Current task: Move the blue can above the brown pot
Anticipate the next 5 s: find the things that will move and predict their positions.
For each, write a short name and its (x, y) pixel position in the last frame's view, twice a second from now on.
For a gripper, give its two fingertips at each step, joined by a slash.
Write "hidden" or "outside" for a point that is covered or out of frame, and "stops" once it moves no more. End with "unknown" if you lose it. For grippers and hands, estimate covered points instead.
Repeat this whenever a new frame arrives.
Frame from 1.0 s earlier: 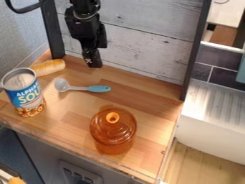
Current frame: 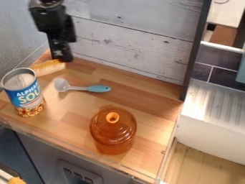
blue alphabet soup can: (25, 92) (25, 92) (25, 92) (25, 92) (25, 92) (31, 94) (44, 96) (68, 96) (96, 93) (120, 89) (134, 86)
black robot gripper: (64, 61)/(67, 60) (21, 53)/(24, 51) outside outside outside (6, 102)/(10, 99) (19, 106)/(23, 103) (45, 105)/(48, 103) (75, 103)/(78, 101) (100, 100)/(103, 98) (115, 98)/(118, 96)

